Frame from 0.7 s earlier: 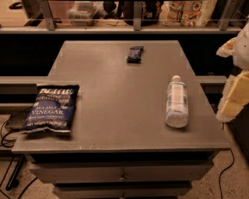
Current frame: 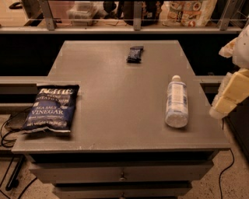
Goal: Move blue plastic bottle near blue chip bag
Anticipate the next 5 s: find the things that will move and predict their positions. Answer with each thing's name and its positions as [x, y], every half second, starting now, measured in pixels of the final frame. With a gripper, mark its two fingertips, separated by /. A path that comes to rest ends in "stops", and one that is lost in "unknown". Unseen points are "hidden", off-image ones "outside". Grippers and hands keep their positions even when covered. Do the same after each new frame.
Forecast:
clear plastic bottle with blue label: [177, 103] [177, 103] [177, 103] [177, 103] [177, 103] [177, 103] [177, 103] [176, 103] [174, 96] [170, 86] [163, 83]
robot gripper with yellow fingers: [215, 114]/[221, 53] [207, 109]/[214, 65] [199, 104]/[207, 77] [191, 100]/[200, 84] [177, 96]/[188, 86] [164, 96]/[181, 88] [160, 99]/[180, 92] [160, 103]/[182, 96] [159, 98]/[177, 91] [157, 89]/[169, 82] [150, 87]/[161, 80]

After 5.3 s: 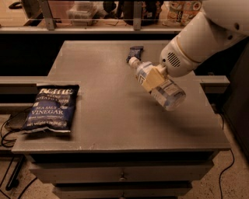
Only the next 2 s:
clear plastic bottle with blue label: [158, 84] [132, 92] [108, 99] [89, 106] [78, 109]
robot gripper with yellow fingers: [146, 88]/[157, 81] [121, 96]/[131, 89] [97, 105]/[107, 97] [78, 113]/[88, 103] [65, 118]/[75, 107]

